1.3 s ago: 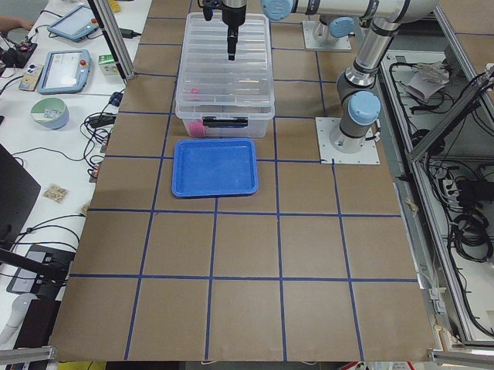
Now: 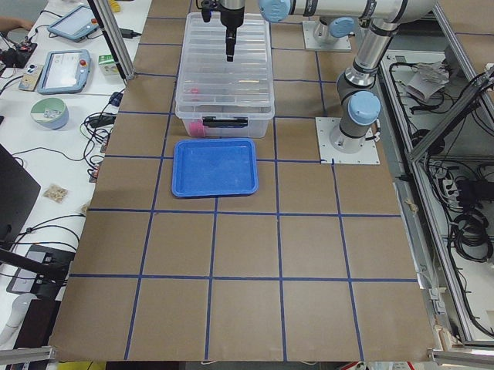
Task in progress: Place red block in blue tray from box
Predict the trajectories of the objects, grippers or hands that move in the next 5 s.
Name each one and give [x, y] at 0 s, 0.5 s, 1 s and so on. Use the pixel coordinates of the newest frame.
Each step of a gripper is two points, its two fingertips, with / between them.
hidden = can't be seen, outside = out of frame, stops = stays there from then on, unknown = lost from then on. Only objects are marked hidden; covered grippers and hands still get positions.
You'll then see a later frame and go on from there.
clear plastic box lid: [225, 63] [226, 54] [226, 45] [227, 35] [227, 30] [228, 27] stops
robot's right gripper: [232, 1]/outside [229, 21]/[229, 9] [229, 16]/[227, 2] [229, 7]/outside outside outside outside outside outside stops

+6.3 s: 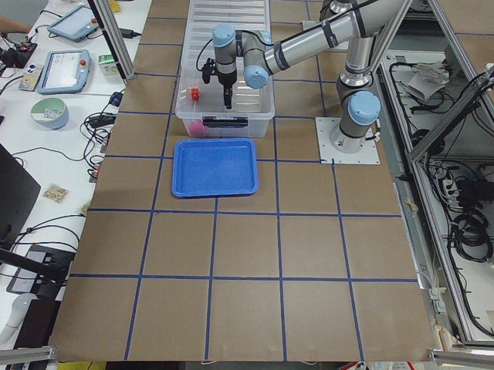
clear plastic box lid: [228, 24] [228, 24] [228, 24] [228, 24] [228, 24] [228, 24] [228, 25] [227, 32] [226, 49] [226, 61] [225, 65]
red block: hidden hidden hidden hidden hidden hidden [223, 85] [221, 108] [219, 142] [220, 162] [221, 169]
robot's left gripper: [229, 109]/[230, 94] [234, 118]/[234, 103] [233, 123]/[234, 109] [235, 125]/[235, 111] [236, 125]/[236, 115] [236, 119]/[236, 114] [227, 95]/[227, 89] [223, 107]/[223, 100] [219, 148]/[220, 141] [223, 170]/[224, 163] [215, 170]/[218, 154]
robot's right gripper: outside outside outside outside outside outside outside outside [233, 6]/outside [231, 16]/[230, 6] [227, 11]/[226, 1]

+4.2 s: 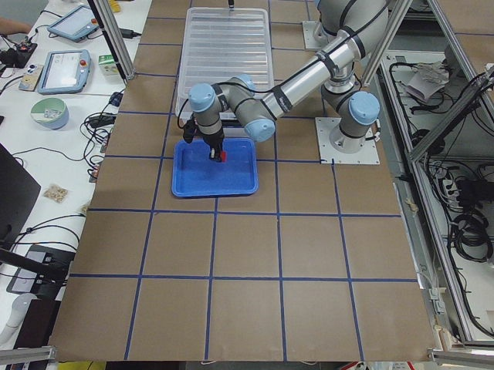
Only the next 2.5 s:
clear plastic box lid: [226, 56] [225, 64] stops
red block: [218, 156] [221, 165] [222, 171] stops
robot's left gripper: [220, 161]/[221, 154] [221, 173]/[223, 165] [210, 156]/[215, 137] [213, 88]/[216, 72] [232, 65]/[232, 51] [236, 66]/[236, 51]
robot's right gripper: [232, 10]/[231, 0] [231, 18]/[230, 8] outside outside outside outside

